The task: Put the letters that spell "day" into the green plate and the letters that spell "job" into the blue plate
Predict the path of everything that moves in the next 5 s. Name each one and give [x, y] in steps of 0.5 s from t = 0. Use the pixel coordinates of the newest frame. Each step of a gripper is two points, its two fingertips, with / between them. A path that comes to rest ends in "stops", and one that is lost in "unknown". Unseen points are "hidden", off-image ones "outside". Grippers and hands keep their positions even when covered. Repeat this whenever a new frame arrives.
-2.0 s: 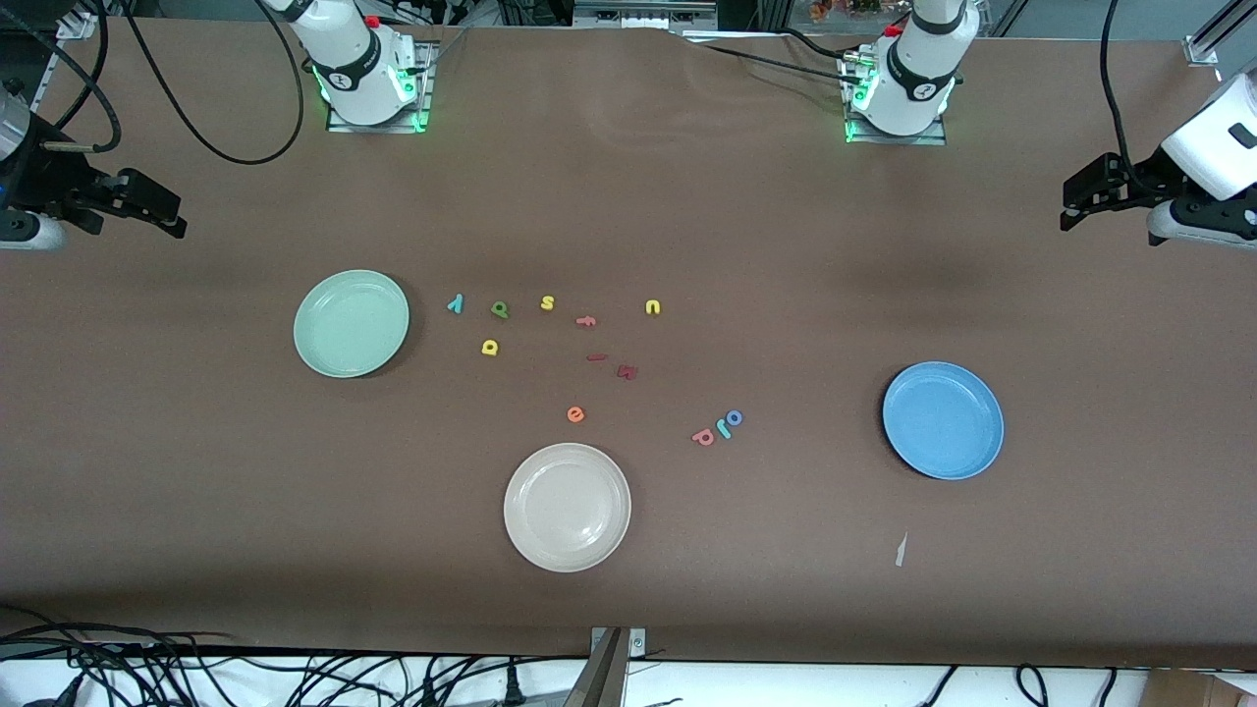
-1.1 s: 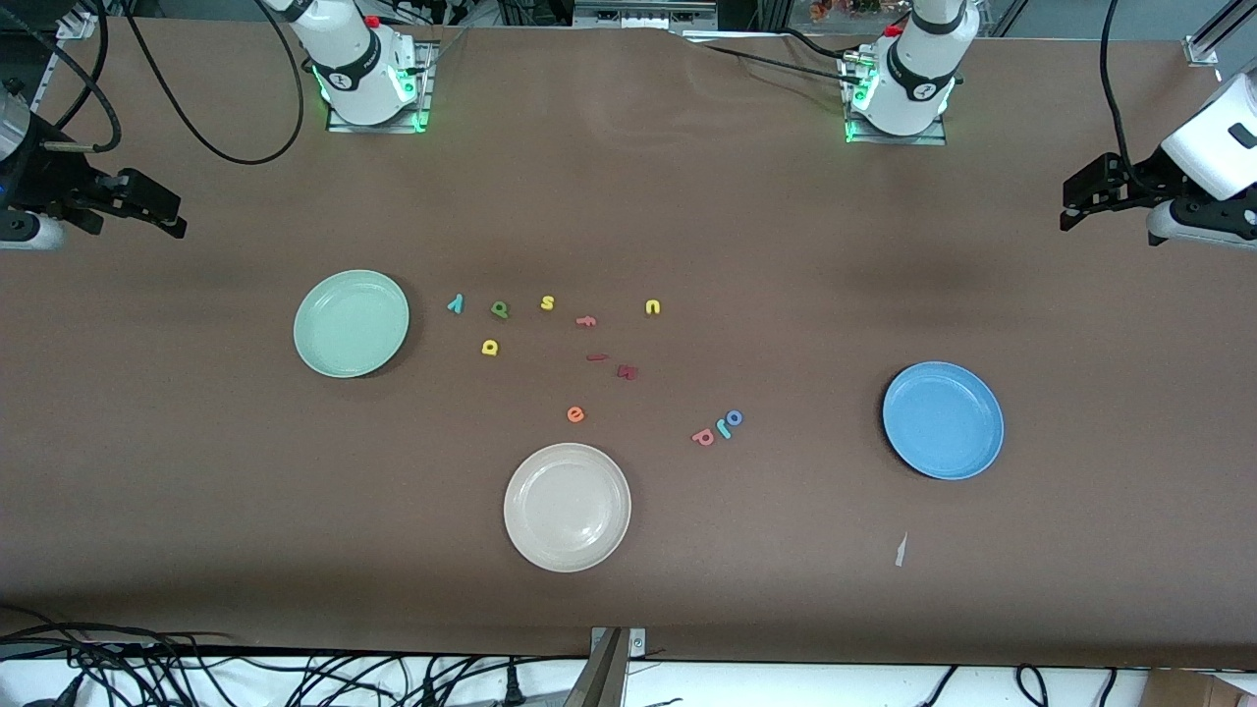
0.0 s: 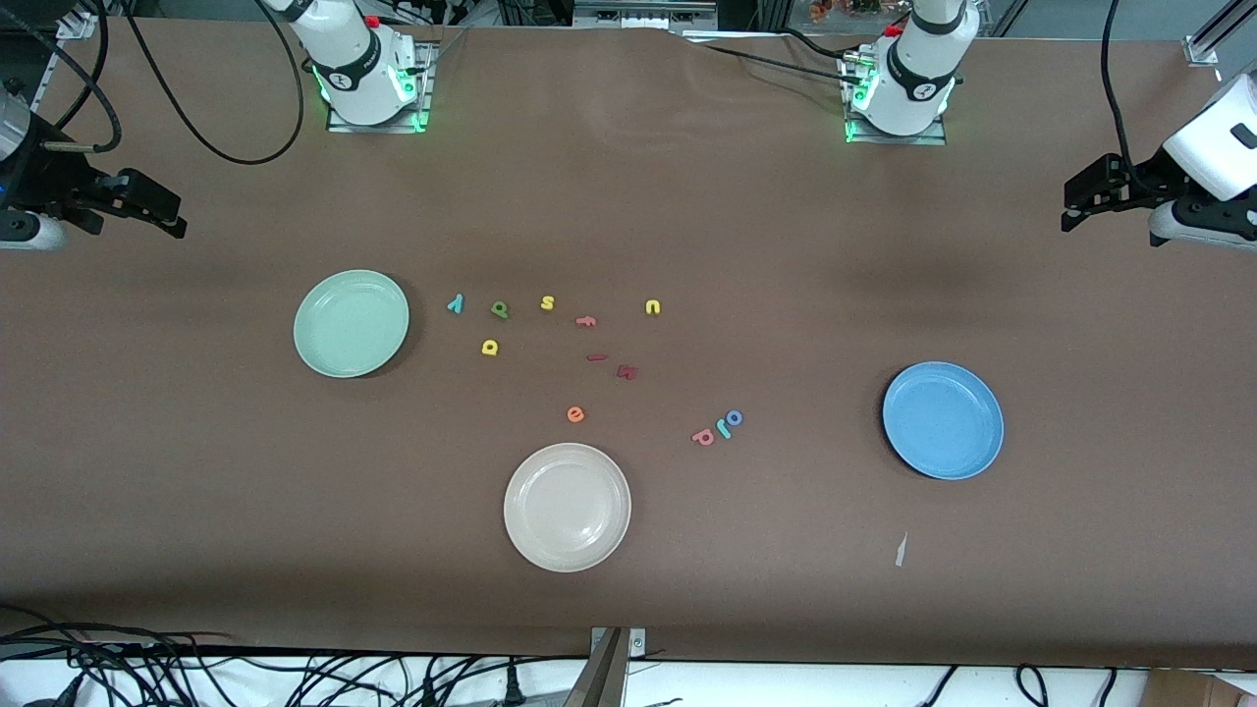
robot's left gripper: [1062, 224]/[1145, 235] [1062, 224]/[1145, 235] [1063, 224]/[1146, 235] [1064, 224]/[1147, 236] [1064, 224]/[1146, 235] [1064, 224]/[1147, 236] [1061, 229]/[1144, 242] [1038, 238]/[1117, 253] [936, 304]/[1001, 324] [829, 334]/[887, 357] [758, 367]/[810, 386]
robot's right gripper: [104, 228]/[180, 231] [108, 227]/[182, 232] [187, 246]/[258, 256] [343, 292]/[402, 312] [427, 293]/[471, 322] [452, 304]/[495, 329] [459, 330]/[500, 359] [474, 333]/[502, 357] [484, 345]/[495, 355] [434, 342]/[448, 350] [355, 325]/[378, 331]

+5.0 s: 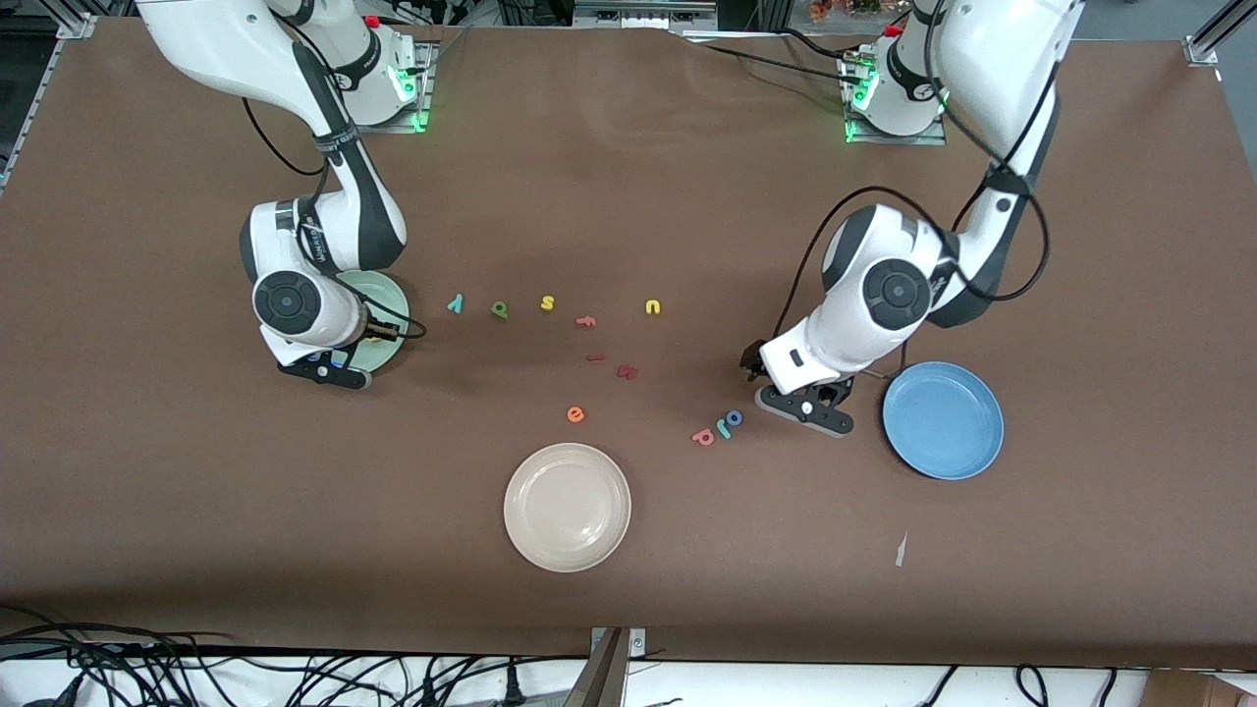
teal letter y: [456, 302] [456, 302] [456, 302] [456, 302] [456, 302] hidden hidden hidden [375, 318] stops
blue letter o: [735, 416] hidden hidden hidden hidden hidden hidden hidden hidden hidden [907, 407]
robot's left gripper: [756, 370]/[809, 389] [733, 389]/[781, 405] [724, 392]/[763, 406] [731, 401]/[756, 410] [727, 402]/[751, 411] [732, 406]/[748, 411] [750, 420]/[764, 425] [880, 417]/[896, 422] [927, 388]/[949, 398] [887, 388]/[909, 399] [767, 392]/[790, 400]
robot's right gripper: [353, 325]/[378, 331] [372, 313]/[423, 325] [430, 297]/[469, 304] [437, 300]/[467, 305] [441, 304]/[467, 309] [449, 306]/[462, 309] [430, 314]/[443, 317] [362, 309]/[380, 310] [393, 290]/[442, 301] [465, 295]/[508, 311] [480, 311]/[513, 330]

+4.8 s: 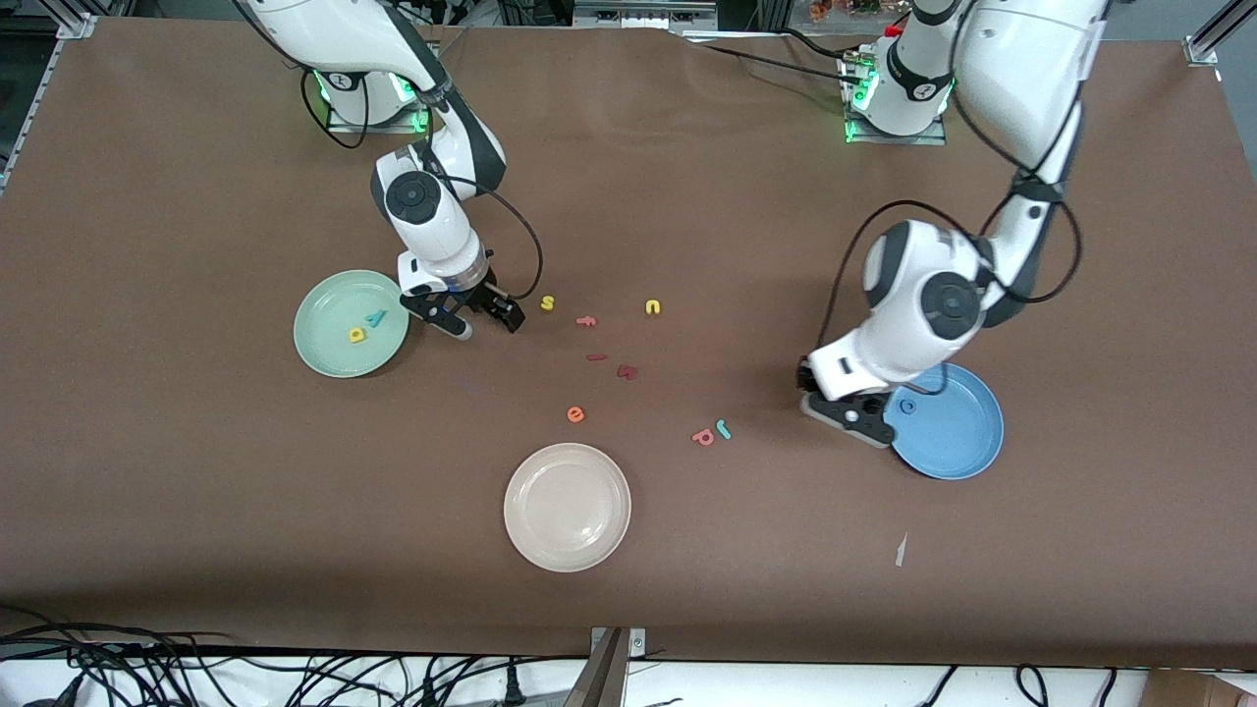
robot's left gripper: [810, 388]/[833, 398] [738, 407]/[761, 412] [714, 418]/[740, 422] [711, 416]/[738, 421] [716, 418]/[743, 423] [720, 420]/[747, 424] [717, 418]/[742, 422] [719, 417]/[731, 420] [723, 419]/[732, 420] [729, 422]/[738, 423] [848, 430]/[857, 432]
robot's right gripper: [477, 310]/[512, 329] [486, 309]/[517, 326] [491, 309]/[510, 319] [486, 308]/[502, 317] [379, 310]/[399, 316] [339, 310]/[389, 320] [331, 342]/[391, 347] [226, 309]/[297, 309] [114, 244]/[189, 240] [105, 237]/[181, 232] [105, 238]/[181, 232]

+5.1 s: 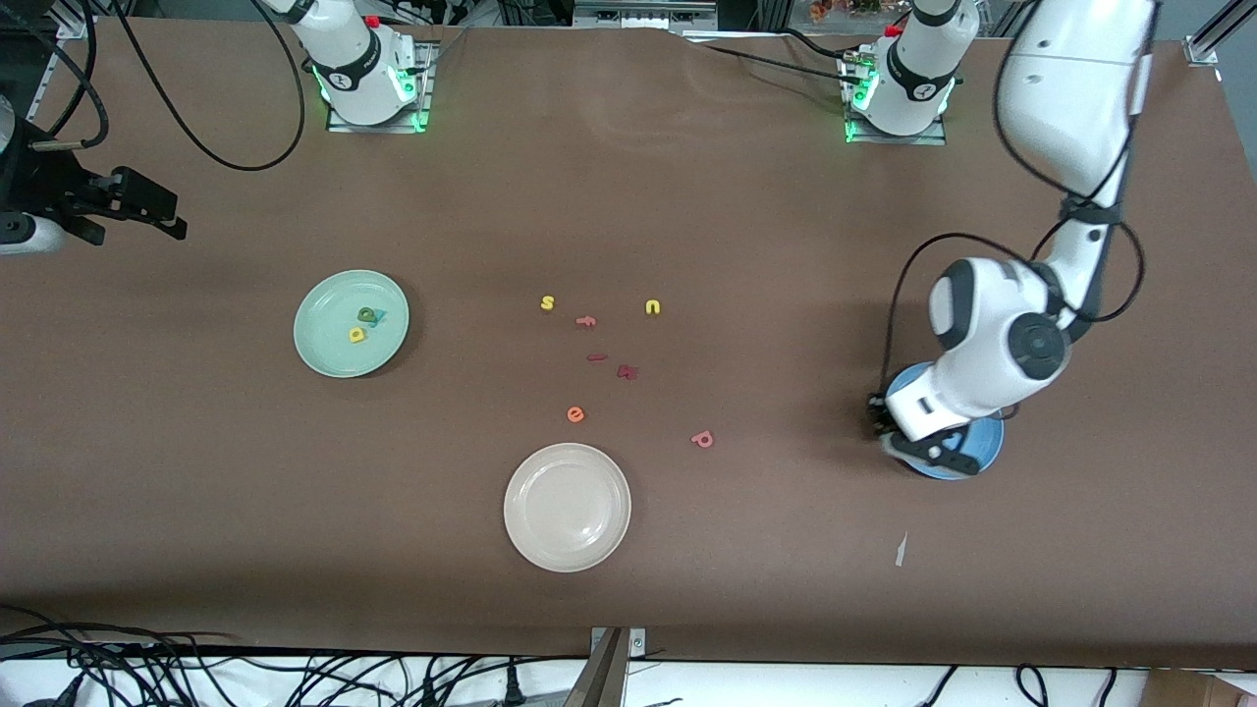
pink letter b: [703, 438] [703, 438] [703, 438] [703, 438] [703, 438] [703, 438] hidden hidden hidden hidden [962, 401]
robot's left gripper: [880, 418]/[889, 421] [936, 378]/[949, 384] [883, 380]/[911, 394] [751, 388]/[778, 399] [694, 400]/[721, 416] [692, 410]/[719, 429] [693, 420]/[720, 439] [699, 426]/[722, 442] [708, 436]/[720, 445] [836, 437]/[851, 444] [964, 382]/[980, 391]
robot's right gripper: [106, 238]/[181, 233] [103, 238]/[178, 234] [105, 239]/[180, 234] [108, 239]/[183, 234] [109, 239]/[184, 234] [119, 240]/[196, 233] [122, 240]/[199, 232] stops

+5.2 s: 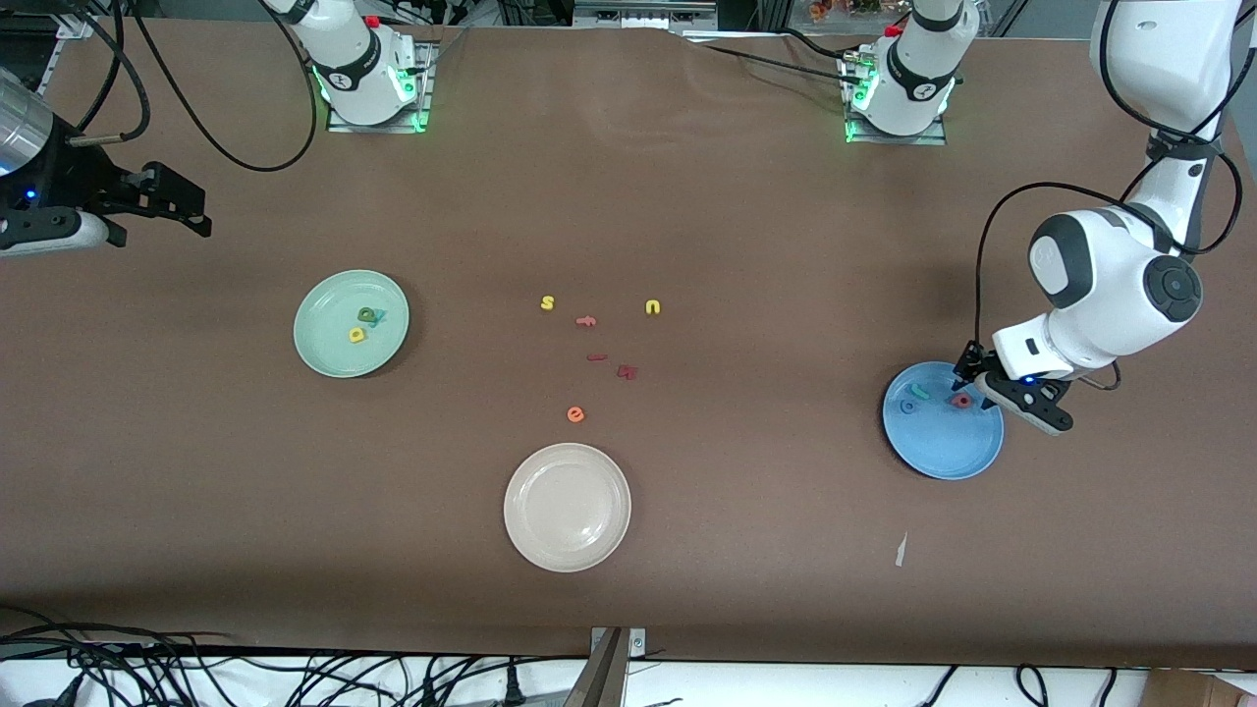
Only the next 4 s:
robot's left gripper: [961, 375]/[986, 390] [956, 350]/[1006, 378] [998, 310]/[1058, 343] [1072, 233]/[1146, 267] [1035, 196]/[1117, 216] [1031, 207]/[1114, 219] stops

